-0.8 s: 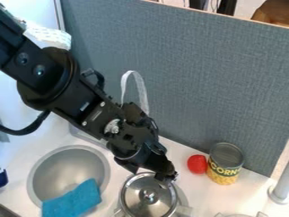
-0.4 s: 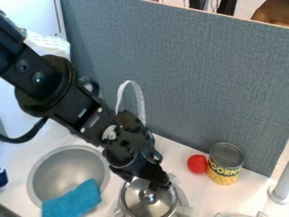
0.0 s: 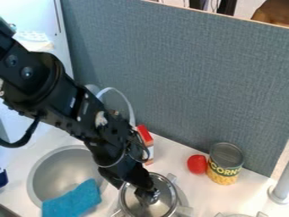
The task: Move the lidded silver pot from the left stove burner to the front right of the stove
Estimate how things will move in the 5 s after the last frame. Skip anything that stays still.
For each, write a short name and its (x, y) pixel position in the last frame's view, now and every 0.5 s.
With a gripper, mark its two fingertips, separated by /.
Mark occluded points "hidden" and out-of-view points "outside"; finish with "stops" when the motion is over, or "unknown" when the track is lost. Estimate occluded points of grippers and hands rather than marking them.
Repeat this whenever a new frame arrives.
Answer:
lidded silver pot: (149, 198) (149, 198) (149, 198) (149, 198) (149, 198) (149, 198) (151, 198) (156, 198) (182, 200) (209, 211) (227, 215)
black robot gripper: (118, 188)/(144, 204) (105, 198)/(128, 212) (101, 210)/(124, 215) (104, 215)/(130, 215) (104, 214)/(131, 215) outside outside outside outside outside outside

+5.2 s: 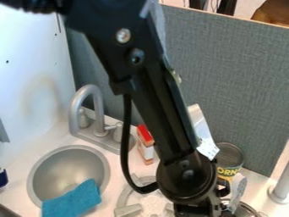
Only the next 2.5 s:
lidded silver pot: (234, 215) (242, 215) hidden hidden hidden hidden

